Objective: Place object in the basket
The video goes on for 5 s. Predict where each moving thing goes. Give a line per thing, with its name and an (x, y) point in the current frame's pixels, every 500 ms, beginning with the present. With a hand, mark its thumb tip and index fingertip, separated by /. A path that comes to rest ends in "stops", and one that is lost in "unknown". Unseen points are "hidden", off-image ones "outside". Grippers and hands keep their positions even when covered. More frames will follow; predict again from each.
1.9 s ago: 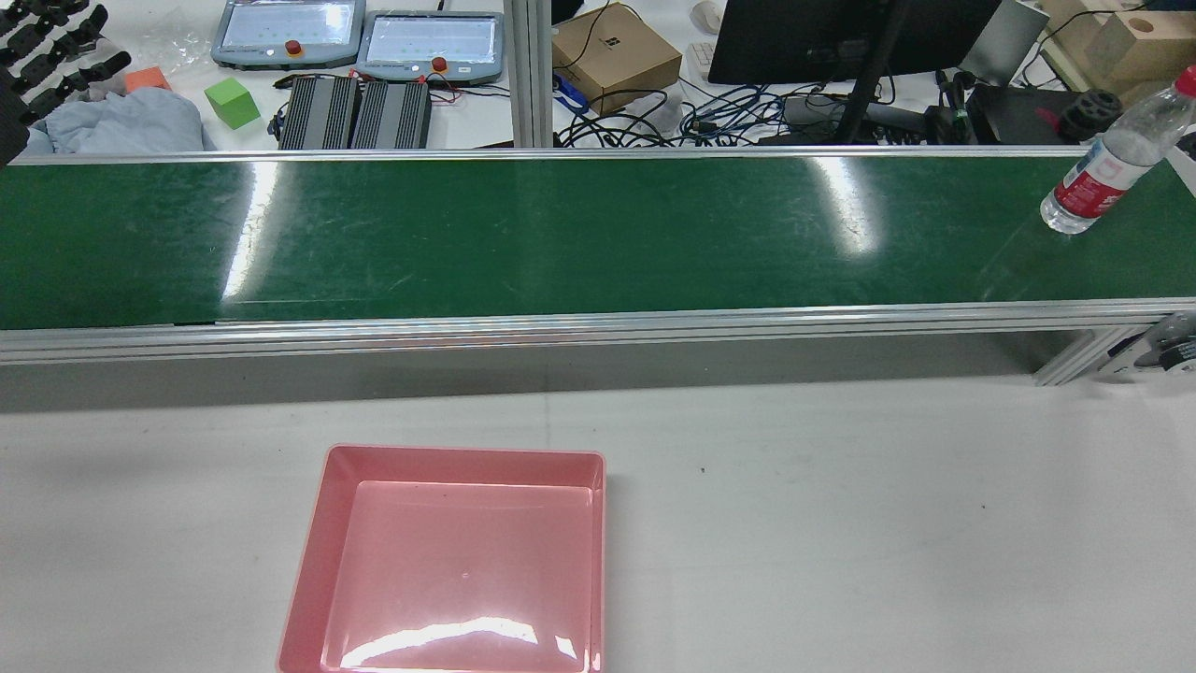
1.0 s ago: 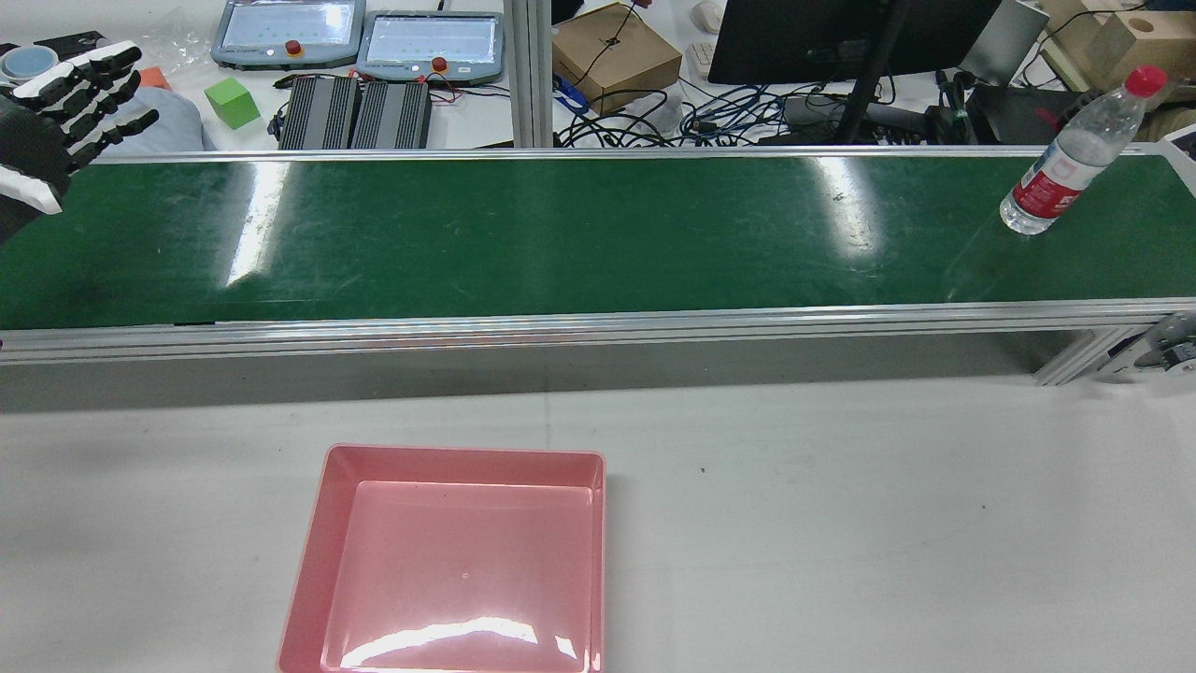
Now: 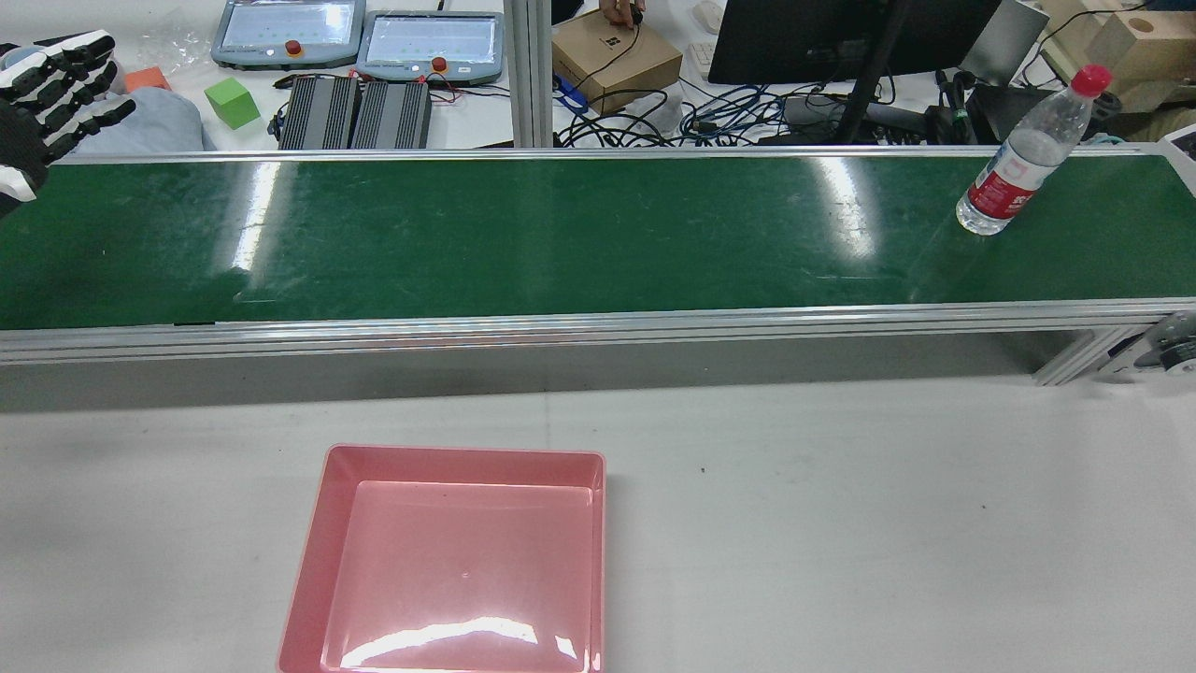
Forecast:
clear water bottle with red cap and label: (1030, 153) (1003, 153) (976, 153) (950, 153) (924, 153) (898, 153) (871, 153) (845, 153) (815, 153) (789, 153) (762, 153)
human hand: (639, 17)/(630, 26) (671, 18)/(657, 28) (703, 20)/(685, 29) (720, 21)/(699, 30) stops

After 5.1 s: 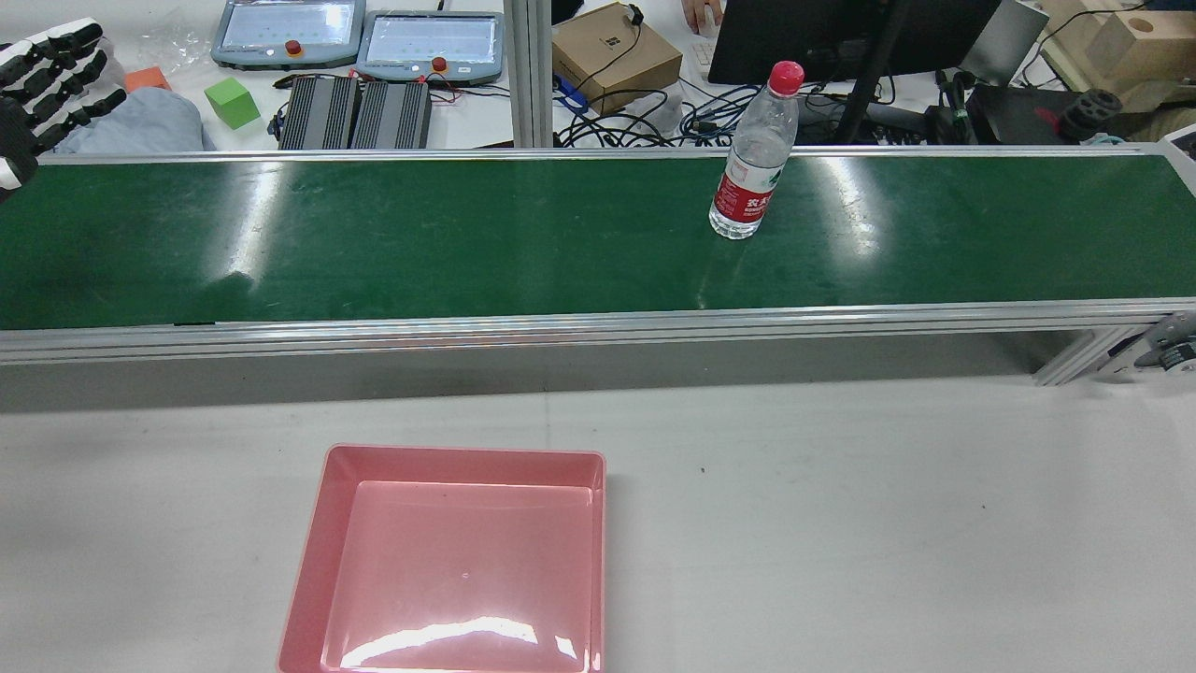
clear water bottle with red cap and label: (755, 153) (727, 153) (701, 153) (673, 153) (645, 153) (615, 153) (587, 155) (559, 155) (531, 155) (501, 155) (471, 155)
five-fingered robot hand: (17, 185)/(101, 26) (17, 185)/(103, 28) (19, 185)/(103, 28) (19, 186)/(102, 29) (24, 193)/(105, 36) (30, 198)/(108, 41) (65, 211)/(140, 64) (127, 220)/(189, 75) (176, 213)/(226, 68) (192, 198)/(231, 54) (224, 209)/(259, 67)

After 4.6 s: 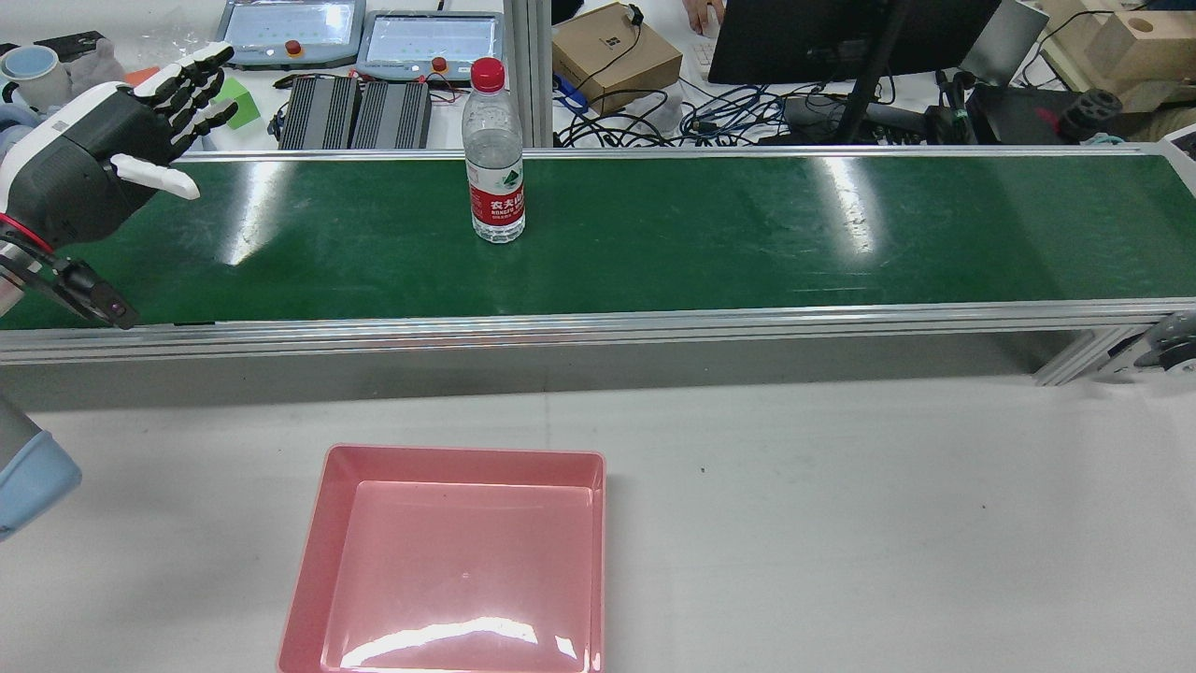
clear water bottle with red cap and label: (493, 155) (463, 155) (433, 155) (402, 155) (372, 155) (341, 155) (332, 177) (332, 206) (331, 236) (378, 322) (438, 424)
five-fingered robot hand: (196, 194)/(232, 50) (234, 214)/(268, 72) (271, 224)/(304, 85) (305, 210)/(335, 72) (331, 196)/(352, 61) (344, 188)/(366, 61) (356, 215)/(380, 104) (370, 251)/(394, 161) (383, 288)/(408, 218) (425, 394)/(468, 306) (452, 492)/(519, 372)
human hand: (721, 21)/(701, 32) (719, 21)/(698, 31) (718, 21)/(695, 30) (718, 21)/(695, 30) (718, 21)/(695, 30) (718, 21)/(695, 30) (702, 22)/(682, 29) (681, 23)/(664, 28) (659, 24)/(645, 26) (657, 19)/(644, 25) (660, 4)/(648, 15)

